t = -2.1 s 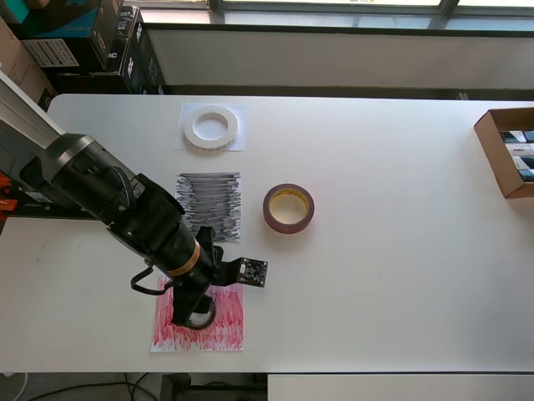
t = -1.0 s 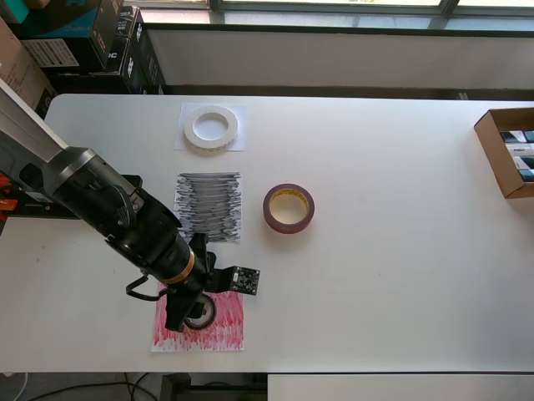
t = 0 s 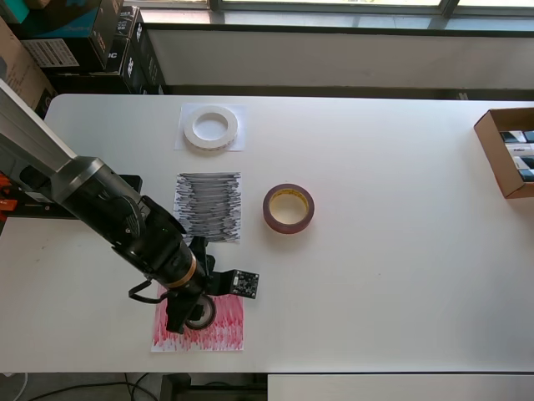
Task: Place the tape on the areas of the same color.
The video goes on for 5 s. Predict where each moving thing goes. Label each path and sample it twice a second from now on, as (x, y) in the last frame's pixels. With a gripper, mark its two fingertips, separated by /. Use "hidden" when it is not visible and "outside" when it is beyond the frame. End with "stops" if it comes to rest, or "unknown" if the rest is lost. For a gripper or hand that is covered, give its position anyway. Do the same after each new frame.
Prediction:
small black tape roll: (199, 312) (199, 312) (199, 312) (199, 312) (199, 312) (198, 311) (198, 308) (207, 301) (236, 248) (254, 199) (222, 197)
robot's right gripper: (207, 283)/(204, 303) (205, 282)/(201, 301) (207, 279)/(203, 298) (207, 283)/(203, 302) (204, 281)/(200, 300) (204, 282)/(201, 300) (203, 289)/(202, 293) (214, 293)/(213, 297) (256, 246)/(256, 250) (252, 184)/(253, 188) (216, 180)/(217, 183)

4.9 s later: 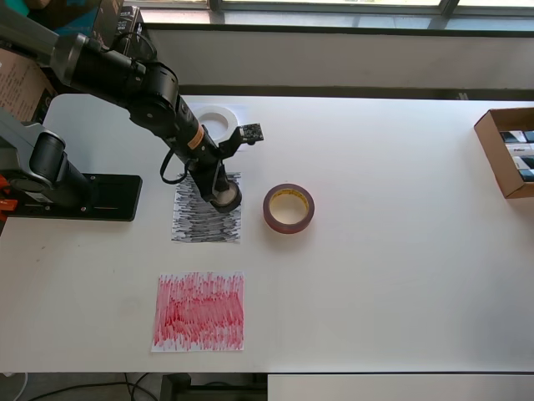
small black tape roll: (225, 196) (208, 199) (204, 200) stops
robot's right gripper: (224, 180)/(225, 183) (207, 183)/(207, 187) (201, 186)/(202, 189) (202, 188)/(203, 191) (201, 185)/(204, 198) (225, 174)/(228, 188) (257, 169)/(256, 186) (269, 192)/(263, 208) (283, 215)/(272, 230) (282, 214)/(271, 228) (281, 211)/(271, 225)

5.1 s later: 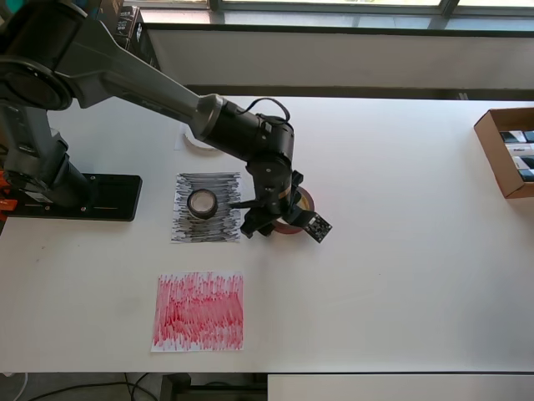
dark red tape roll: (289, 209) (289, 209) (266, 235) (243, 261) (209, 308) (197, 321) (200, 319) (204, 312) (203, 308) stops
robot's right gripper: (280, 213)/(270, 226) (276, 218)/(272, 224) (281, 218)/(278, 222) (240, 257)/(237, 262) (180, 336)/(176, 340) (171, 344)/(166, 349) (183, 336)/(179, 340) (188, 323)/(184, 328) (190, 322)/(186, 326) stops

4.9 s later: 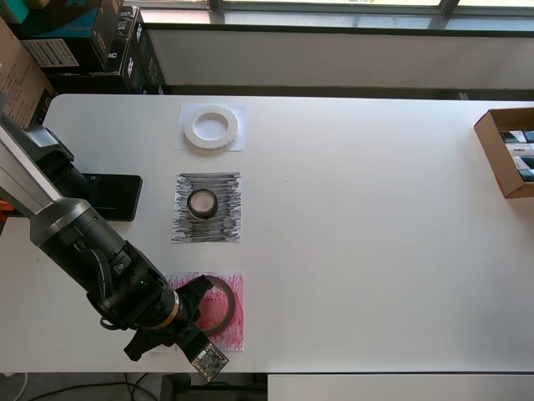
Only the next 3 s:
robot's right gripper: (191, 321)/(186, 327) (189, 317)/(182, 325) (194, 309)/(188, 319) (238, 202)/(236, 212) (240, 94)/(240, 94) (203, 76)/(203, 76) (146, 109)/(146, 109)

